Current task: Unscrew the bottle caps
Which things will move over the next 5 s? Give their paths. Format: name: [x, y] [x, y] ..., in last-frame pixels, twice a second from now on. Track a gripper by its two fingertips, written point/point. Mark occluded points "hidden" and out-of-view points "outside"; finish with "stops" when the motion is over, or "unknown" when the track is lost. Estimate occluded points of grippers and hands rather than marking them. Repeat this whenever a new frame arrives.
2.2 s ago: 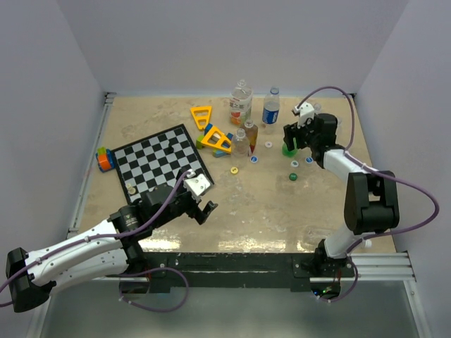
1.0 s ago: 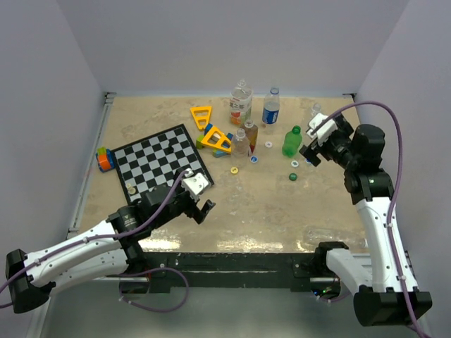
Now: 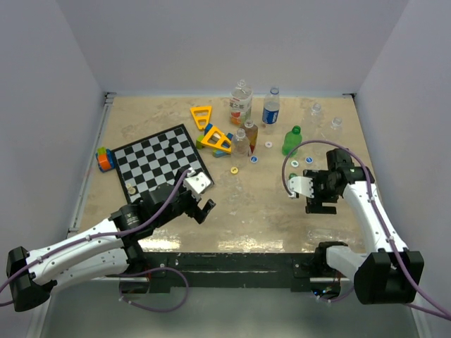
clear bottle with white cap: [336, 238] [335, 237] [334, 237] [332, 236] [326, 233] [312, 227] [292, 227] [294, 226] [301, 226] [299, 224] [295, 218]
robot's left gripper: [197, 182]/[215, 203] [197, 183]/[215, 203] [198, 183]/[216, 204] [198, 183]/[216, 204] [198, 183]/[216, 204] [198, 183]/[216, 203] [202, 186]/[218, 207] [216, 196]/[230, 216] [231, 208]/[245, 226] [243, 216]/[257, 233] [256, 218]/[271, 237]
robot's right gripper: [321, 209]/[318, 185] [377, 221]/[376, 196] [383, 245]/[381, 221] [367, 248]/[365, 226] [359, 240]/[358, 223] [333, 209]/[329, 197] [305, 205]/[301, 193] [296, 198]/[295, 183] [284, 180]/[289, 162] [285, 171]/[292, 153] [286, 168]/[295, 150]

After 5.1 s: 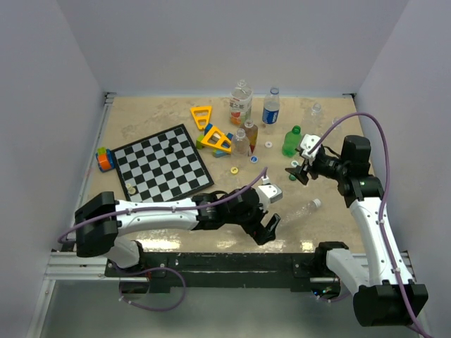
clear bottle with white cap: [294, 217] [299, 222] [300, 222] [298, 220] [273, 212] [243, 197] [236, 192] [235, 192] [234, 192] [232, 194] [235, 198]
robot's left gripper: [259, 218]/[274, 237] [273, 213]/[288, 234] [285, 213]/[299, 235] [282, 222]/[289, 235] [253, 223]/[258, 236] [221, 196]/[228, 212] [219, 196]/[226, 211] [217, 194]/[224, 209] [216, 194]/[223, 208] [215, 195]/[221, 210] [219, 199]/[224, 215]
robot's right gripper: [286, 168]/[295, 150] [286, 168]/[296, 149] [287, 166]/[297, 148] [287, 166]/[297, 148] [287, 167]/[297, 148] [283, 173]/[288, 152] [262, 185]/[262, 164] [260, 187]/[260, 167] [259, 192]/[256, 173] [256, 187]/[255, 180] [260, 189]/[256, 181]

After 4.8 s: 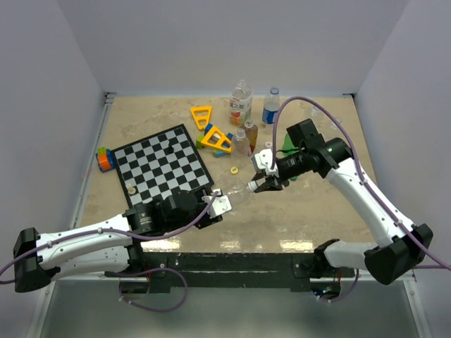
clear bottle with white cap: [231, 196] [240, 200] [241, 200] [241, 195] [240, 188] [233, 180] [233, 180] [233, 180] [233, 182] [231, 190] [234, 191]
robot's left gripper: [213, 197]/[219, 213] [229, 204]/[232, 219] [229, 203]/[232, 218] [226, 197]/[231, 213] [223, 191]/[229, 206] [216, 183]/[223, 197] [216, 183]/[224, 197] [217, 183]/[224, 198] [218, 184]/[225, 199] [215, 191]/[221, 206] [221, 191]/[227, 206]
robot's right gripper: [254, 190]/[252, 182] [268, 192]/[265, 184] [269, 194]/[266, 184] [274, 191]/[274, 166] [271, 183]/[274, 159] [260, 180]/[262, 159] [255, 179]/[256, 161] [255, 174]/[254, 162] [255, 170]/[255, 164] [252, 181]/[251, 174] [260, 182]/[257, 174]

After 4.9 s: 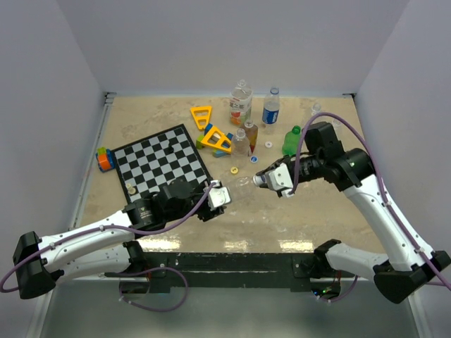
robot's right gripper: [260, 183]/[257, 174] [259, 182]/[257, 174] [265, 183]/[263, 155] [270, 186]/[274, 157] [261, 185]/[261, 167] [259, 185]/[257, 170] [258, 183]/[257, 177] [265, 186]/[262, 179] [269, 195]/[265, 176] [264, 189]/[267, 164] [256, 185]/[259, 164]

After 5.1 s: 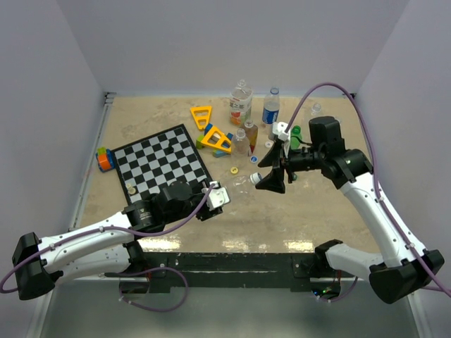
robot's right gripper: [256, 185]/[258, 165] [254, 182]/[255, 171] [256, 181]/[255, 174] [260, 183]/[257, 177] [264, 192]/[255, 173] [276, 196]/[273, 164] [260, 188]/[261, 160] [256, 188]/[256, 169] [255, 182]/[255, 174] [256, 185]/[254, 177] [260, 181]/[257, 173]

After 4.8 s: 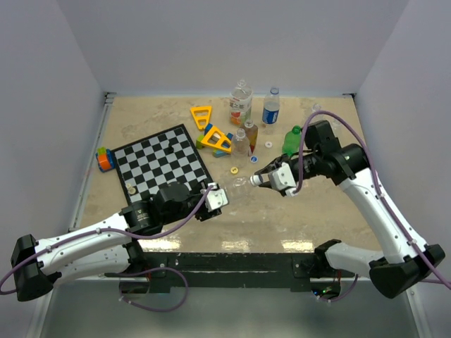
clear bottle with white cap: [232, 191] [234, 191] [235, 190] [234, 189] [234, 188] [233, 186] [232, 185] [231, 186] [230, 189] [228, 191] [229, 209]
robot's left gripper: [217, 189]/[222, 204] [219, 188]/[224, 204] [218, 189]/[224, 205] [217, 190]/[223, 205] [215, 188]/[222, 203] [214, 187]/[221, 202] [214, 186]/[221, 201] [215, 186]/[222, 201] [214, 191]/[221, 206] [218, 191]/[223, 207] [222, 208]/[224, 224]
robot's right gripper: [258, 183]/[255, 174] [261, 182]/[257, 175] [268, 183]/[261, 168] [280, 194]/[277, 171] [266, 193]/[264, 163] [260, 188]/[257, 164] [257, 181]/[255, 166] [255, 178]/[254, 171] [254, 182]/[252, 175] [255, 184]/[252, 176] [256, 207]/[252, 201]

